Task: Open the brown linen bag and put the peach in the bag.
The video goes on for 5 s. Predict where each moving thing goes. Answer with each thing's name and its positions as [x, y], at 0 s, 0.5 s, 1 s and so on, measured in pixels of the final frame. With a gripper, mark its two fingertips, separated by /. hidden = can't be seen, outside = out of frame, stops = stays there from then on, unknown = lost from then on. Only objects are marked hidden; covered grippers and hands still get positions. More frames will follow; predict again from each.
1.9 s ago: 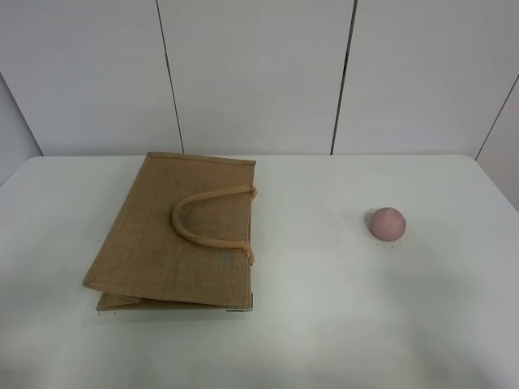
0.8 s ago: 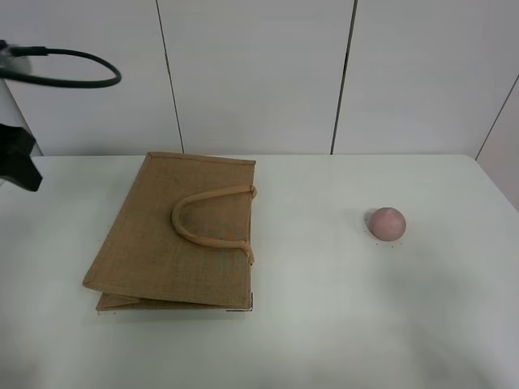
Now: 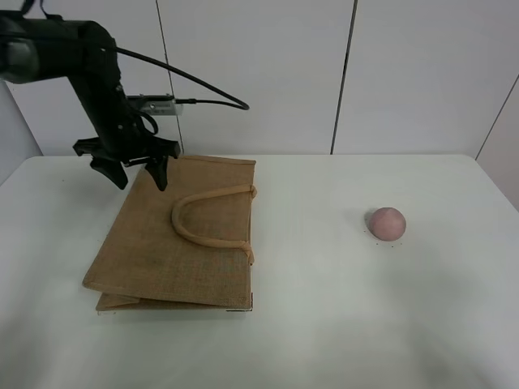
brown linen bag: [182, 234] [182, 234] [182, 234] [182, 236] [185, 238] [184, 235] [189, 220] [198, 202] [206, 192] [209, 192] [210, 192]
left gripper: [122, 189]/[162, 190] [150, 205]/[187, 206] [167, 222]/[202, 222] [170, 230]/[203, 231] [178, 230]/[189, 231] [171, 203]/[178, 205] [159, 96]/[166, 98] [141, 52]/[149, 53] [133, 28]/[141, 30] [136, 31]/[144, 33] [139, 33]/[147, 35]

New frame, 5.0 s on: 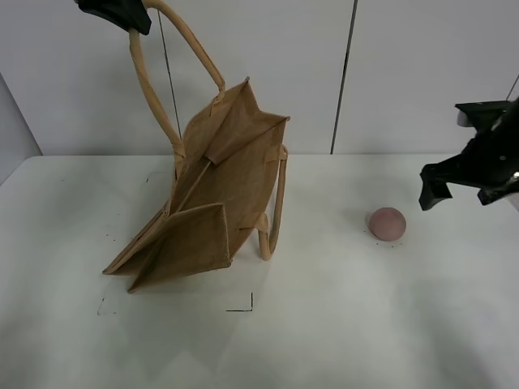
pink peach: [387, 224] [387, 224] [387, 224] [388, 225] [393, 218] [405, 164] [352, 130] [249, 163] [218, 170] [203, 184] [199, 202]
right gripper: [423, 210]/[483, 204] [368, 216]/[415, 210] [362, 230]/[408, 224] [380, 233]/[389, 230] [386, 223]/[393, 218] [396, 170]/[403, 166] [341, 136]/[349, 131] [239, 168]/[245, 163] [211, 182]/[216, 174] [194, 193]/[200, 184] [187, 175]/[203, 173]

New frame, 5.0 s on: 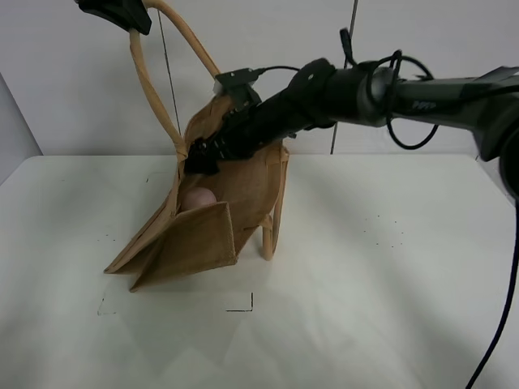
brown linen bag: [212, 192] [212, 192] [212, 192] [212, 192] [212, 192] [212, 192] [214, 195] [216, 203] [217, 212] [220, 215] [220, 215]
left gripper: [139, 33]/[147, 35] [139, 33]/[147, 35] [139, 33]/[147, 35] [139, 33]/[147, 35] [139, 33]/[147, 35] [139, 33]/[147, 35] [146, 53]/[154, 55] [160, 95]/[169, 97] [186, 158]/[195, 160] [202, 190]/[214, 191] [194, 187]/[225, 184]
right gripper: [187, 173]/[203, 173] [250, 184]/[291, 165] [332, 182]/[379, 173] [393, 180]/[444, 178] [434, 207]/[489, 206] [463, 238]/[517, 237] outside outside outside outside outside

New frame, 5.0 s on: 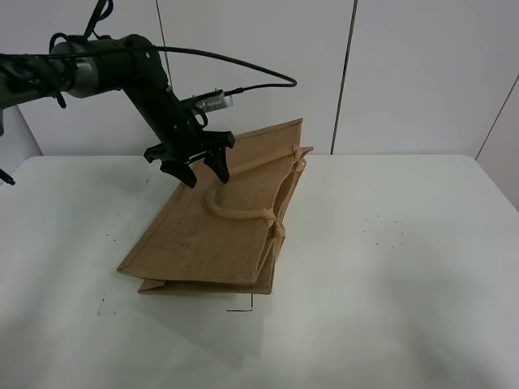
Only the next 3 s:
left gripper: [193, 187]/[226, 183] [139, 165]/[173, 164] [91, 154]/[128, 150] [46, 163]/[90, 159] [7, 189]/[59, 184] outside outside

